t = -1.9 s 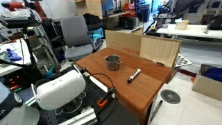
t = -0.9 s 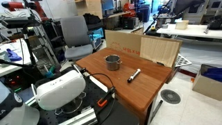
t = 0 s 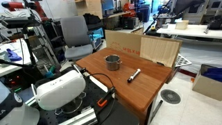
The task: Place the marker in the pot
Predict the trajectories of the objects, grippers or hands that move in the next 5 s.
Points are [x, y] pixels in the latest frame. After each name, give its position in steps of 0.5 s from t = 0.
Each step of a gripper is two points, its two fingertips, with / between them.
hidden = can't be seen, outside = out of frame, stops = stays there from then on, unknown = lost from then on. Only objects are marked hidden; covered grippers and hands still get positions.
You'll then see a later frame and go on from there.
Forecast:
black and white marker: [134, 76] [134, 76] [134, 76] [134, 76] [134, 76] [134, 76] [134, 76] [134, 76] [137, 77] [139, 79] [142, 80]
gripper: outside [122, 13]/[110, 12] [134, 34]/[122, 32] [142, 50]/[130, 46] [146, 64]/[134, 58] [151, 75]/[139, 68] [148, 80]/[136, 74] [146, 79]/[133, 74] [147, 81]/[133, 77] [145, 81]/[138, 79] [145, 82]/[142, 81]

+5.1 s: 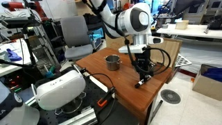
black and white marker: [143, 81] [137, 76] [132, 72] [118, 62] [109, 52] [101, 42] [104, 39] [113, 39] [117, 47] [119, 56] [116, 59]
gripper: [146, 81]/[143, 81] [144, 80]/[141, 79] [135, 74]/[132, 73] [121, 62]/[118, 61] [110, 49]/[108, 48] [107, 38]/[104, 38] [111, 32]/[108, 31] [116, 38]/[113, 38] [120, 45]/[118, 44] [121, 54]/[119, 54] [122, 59]/[118, 57]

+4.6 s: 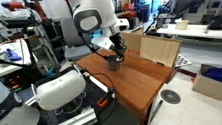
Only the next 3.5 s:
black and white marker: [119, 57] [115, 59] [114, 59] stops
gripper: [121, 56]/[119, 55] [122, 59]/[118, 58] [125, 61]/[115, 57] [125, 62]/[115, 58] [120, 57]/[110, 53] [113, 45]/[102, 41] [111, 45]/[101, 41] [111, 45]/[101, 41]

